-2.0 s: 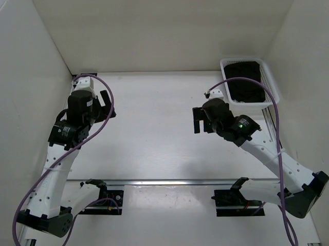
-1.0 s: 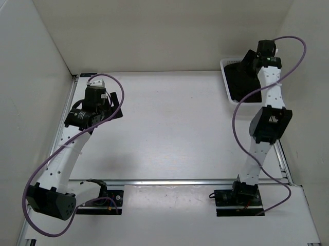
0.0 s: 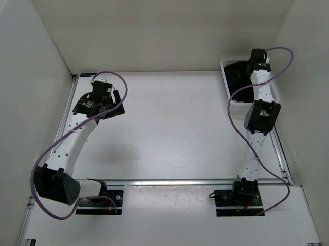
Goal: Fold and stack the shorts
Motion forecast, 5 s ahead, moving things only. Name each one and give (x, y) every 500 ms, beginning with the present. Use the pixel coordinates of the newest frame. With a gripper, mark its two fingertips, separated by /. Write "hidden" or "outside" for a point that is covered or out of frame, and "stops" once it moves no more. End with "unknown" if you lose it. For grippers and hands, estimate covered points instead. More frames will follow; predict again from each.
black shorts: (244, 81) (216, 58) (172, 127) (172, 127) (172, 127) (170, 124) (165, 103) (162, 86) (170, 107) stops
robot's left gripper: (103, 116)/(120, 111) (93, 109)/(110, 100) (91, 110)/(107, 101) (103, 127)/(118, 118) (110, 128)/(121, 121) (115, 125)/(115, 125) (108, 84)/(108, 84) (112, 111)/(117, 107) (108, 139)/(120, 130) (111, 138)/(123, 130) (114, 130)/(114, 130)
robot's right gripper: (241, 79)/(241, 79) (209, 20)/(209, 20) (185, 95)/(199, 96) (189, 118)/(199, 119) (169, 115)/(179, 118) (175, 116)/(175, 116) (178, 70)/(178, 70) (192, 102)/(205, 103) (205, 138)/(218, 146) (196, 144)/(204, 154) (196, 145)/(196, 145)

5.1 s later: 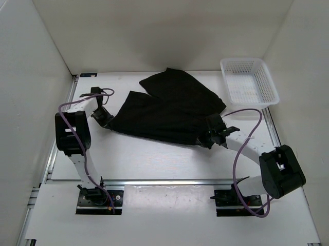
black shorts: (170, 110) (166, 117) (171, 125) (171, 119) (174, 114) (179, 114) (178, 114) (173, 117) (166, 126) (163, 132) (163, 132)
robot's left gripper: (112, 129)/(112, 129) (109, 141)/(109, 141) (109, 139)/(109, 139) (123, 98)/(123, 98) (142, 80)/(144, 79) (127, 90)/(141, 84) (124, 114)/(137, 108) (134, 114)/(134, 114) (119, 138)/(122, 136) (114, 139)/(126, 131) (115, 129)/(127, 123)
robot's right gripper: (196, 142)/(196, 142) (200, 151)/(200, 151) (210, 163)/(210, 163) (214, 147)/(214, 147) (221, 121)/(222, 122) (217, 117)/(231, 127) (211, 128)/(222, 140) (213, 131)/(213, 131) (207, 135)/(217, 141) (214, 129)/(218, 131) (209, 140)/(222, 149)

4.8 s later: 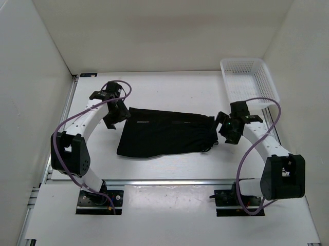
black shorts: (163, 132) (163, 132) (161, 131) (161, 131) (157, 130) (160, 129) (160, 128) (156, 129) (156, 129) (150, 130) (143, 135)
robot's left gripper: (115, 128)/(127, 121) (115, 129)/(127, 123) (113, 131)/(126, 125) (113, 131)/(125, 125) (112, 131)/(125, 125) (111, 132)/(124, 126) (115, 136)/(127, 131) stops
robot's right gripper: (210, 133)/(224, 141) (206, 135)/(214, 142) (208, 132)/(208, 132) (205, 133)/(214, 142) (201, 132)/(204, 135) (209, 131)/(209, 131) (203, 117)/(203, 117) (193, 109)/(193, 109) (193, 108)/(193, 108) (170, 106)/(170, 106) (139, 125)/(139, 125)

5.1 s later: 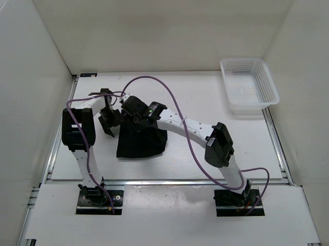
black shorts: (141, 136) (141, 136) (138, 134) (138, 134) (138, 134) (138, 134) (138, 133) (137, 133) (137, 133) (136, 132) (149, 123)
robot's left gripper: (114, 136)/(125, 131) (112, 137)/(124, 129) (91, 121)/(103, 109) (93, 128)/(106, 117) (95, 129)/(107, 119) (94, 129)/(107, 119) (93, 132)/(106, 122) (92, 127)/(105, 118) (105, 128)/(119, 121) (114, 131)/(114, 131) (130, 119)/(136, 116)
robot's right gripper: (138, 126)/(138, 126) (138, 126)/(138, 126) (122, 134)/(129, 127) (155, 120)/(164, 118) (152, 138)/(161, 141) (153, 142)/(153, 142) (129, 109)/(133, 110) (140, 106)/(150, 109) (158, 134)/(171, 136) (157, 143)/(157, 143) (173, 128)/(173, 128)

